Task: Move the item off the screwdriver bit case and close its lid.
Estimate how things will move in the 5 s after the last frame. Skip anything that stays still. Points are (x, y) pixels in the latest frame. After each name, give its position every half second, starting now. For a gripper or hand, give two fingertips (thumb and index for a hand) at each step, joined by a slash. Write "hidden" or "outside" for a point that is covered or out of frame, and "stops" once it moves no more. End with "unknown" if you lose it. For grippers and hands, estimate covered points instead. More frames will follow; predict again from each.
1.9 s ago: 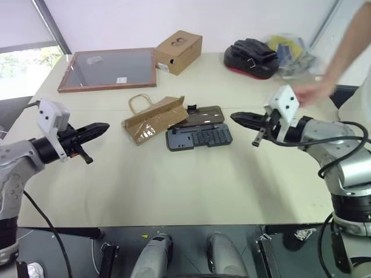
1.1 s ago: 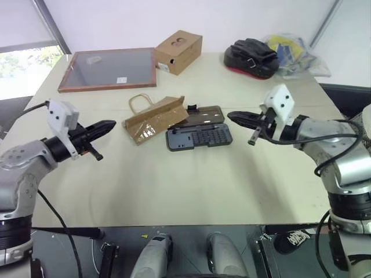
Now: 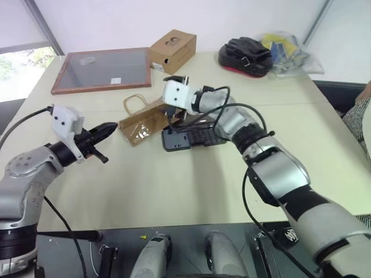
brown paper bag: (152, 119) (152, 119) (152, 119) (152, 119) (152, 119) (150, 118) (132, 111) (81, 96) (36, 140) (38, 145) (38, 145)
left gripper: (117, 123)/(118, 125) (112, 125)/(113, 127) (106, 123)/(107, 125) (96, 111)/(116, 124) (107, 109)/(127, 122) (123, 116)/(132, 123) (120, 119)/(122, 121) (67, 109)/(69, 111) (28, 149)/(30, 150) (13, 149)/(49, 149) (83, 128)/(109, 137)
right gripper: (163, 79)/(160, 110) (166, 91)/(162, 120) (193, 100)/(183, 124) (208, 107)/(193, 129) (211, 109)/(196, 131) (213, 108)/(198, 129) (214, 107)/(199, 128) (209, 110)/(192, 129) (201, 112)/(185, 131) (201, 112)/(186, 132) (205, 104)/(191, 124)
human hand: (359, 104)/(355, 100) (356, 93)/(347, 87) (341, 107)/(318, 93) (338, 111)/(311, 95) (341, 113)/(314, 96) (340, 113)/(312, 95) (339, 112)/(311, 95) (338, 112)/(310, 94) (341, 114)/(313, 96) stops

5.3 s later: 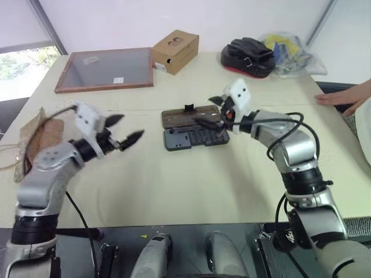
screwdriver bit case: (194, 128) (193, 128) (192, 129) (193, 130) (193, 132) (193, 150) (190, 161) (196, 162) (201, 163) stops
left gripper: (125, 115)/(144, 130) (132, 128)/(149, 145) (131, 128)/(148, 145) (128, 124)/(146, 141) (126, 121)/(145, 137) (127, 118)/(145, 134) (127, 116)/(146, 133) (127, 115)/(146, 132) (128, 115)/(147, 132) (140, 122)/(155, 141) (162, 142)/(172, 165)
right gripper: (208, 99)/(194, 120) (215, 94)/(205, 110) (211, 99)/(207, 114) (212, 106)/(209, 117) (213, 112)/(210, 120) (216, 135)/(214, 137) (215, 143)/(214, 145) (221, 144)/(220, 146) (225, 140)/(224, 149) (224, 120)/(216, 139) (224, 99)/(206, 117)

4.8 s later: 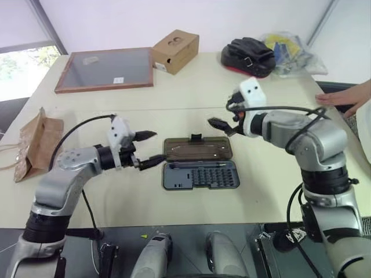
screwdriver bit case: (200, 163) (200, 163) (200, 163) (200, 163) (200, 163) (200, 163) (199, 163) (197, 162) (195, 160) (189, 156) (185, 153)
left gripper: (157, 134)/(167, 156) (170, 155)/(179, 179) (172, 156)/(174, 163) (177, 167)/(177, 171) (178, 175)/(178, 177) (178, 175)/(178, 177) (177, 175)/(177, 177) (177, 174)/(177, 176) (177, 173)/(176, 175) (175, 172)/(175, 175) (173, 166)/(173, 169)
right gripper: (227, 102)/(208, 120) (220, 94)/(203, 112) (217, 99)/(200, 117) (218, 101)/(201, 120) (227, 110)/(216, 127) (221, 123)/(212, 140) (216, 132)/(212, 138) (215, 133)/(212, 138) (216, 131)/(210, 142) (212, 131)/(208, 139) (209, 135)/(206, 140)
human hand: (344, 116)/(315, 97) (345, 116)/(316, 97) (344, 116)/(315, 97) (344, 116)/(315, 97) (344, 116)/(315, 96) (344, 116)/(315, 96) (342, 115)/(313, 96) (340, 116)/(311, 97) (338, 116)/(309, 97) (334, 115)/(306, 97) (331, 114)/(303, 96)

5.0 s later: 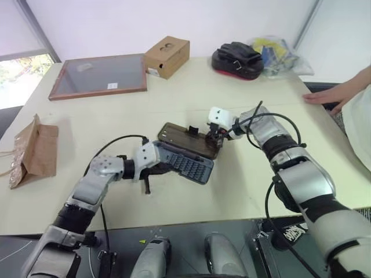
screwdriver bit case: (185, 153) (187, 149) (186, 153) (187, 155) (188, 156) (191, 159) (188, 169) stops
left gripper: (173, 166)/(173, 169) (156, 97)/(157, 99) (146, 106)/(147, 108) (152, 118)/(152, 120) (158, 130)/(158, 132) (161, 135)/(161, 137) (148, 163)/(148, 166) (167, 129)/(167, 132) (194, 134)/(193, 136) (200, 146)/(199, 148) (201, 151)/(200, 153)
right gripper: (209, 135)/(206, 140) (213, 134)/(212, 139) (212, 129)/(211, 138) (222, 116)/(216, 132) (232, 103)/(222, 125) (247, 98)/(230, 118) (242, 106)/(225, 125) (213, 130)/(201, 148) (179, 163)/(169, 180) (176, 177)/(175, 181) (179, 179)/(178, 181)
human hand: (331, 114)/(303, 96) (337, 115)/(309, 96) (338, 114)/(310, 96) (342, 114)/(318, 97) (346, 113)/(325, 98) (343, 114)/(314, 96) (343, 114)/(314, 96) (347, 117)/(319, 98) (346, 119)/(317, 97) stops

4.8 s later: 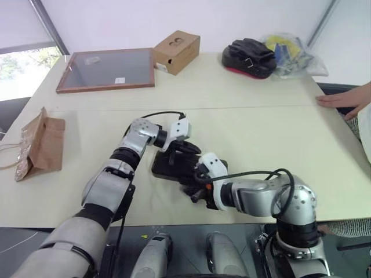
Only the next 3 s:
left gripper: (201, 151)/(200, 153) (201, 151)/(199, 153) (195, 151)/(194, 153) (190, 151)/(189, 153) (185, 151)/(184, 153) (184, 140)/(184, 142) (157, 122)/(157, 124)
right gripper: (179, 179)/(178, 181) (179, 179)/(178, 181) (179, 179)/(178, 181) (179, 179)/(178, 180) (178, 178)/(176, 180) (180, 173)/(179, 175) (228, 149)/(227, 151)
human hand: (344, 119)/(315, 98) (341, 119)/(313, 97) (339, 118)/(310, 98) (336, 118)/(307, 98) (332, 117)/(303, 98) (339, 121)/(310, 101) (344, 120)/(315, 99)

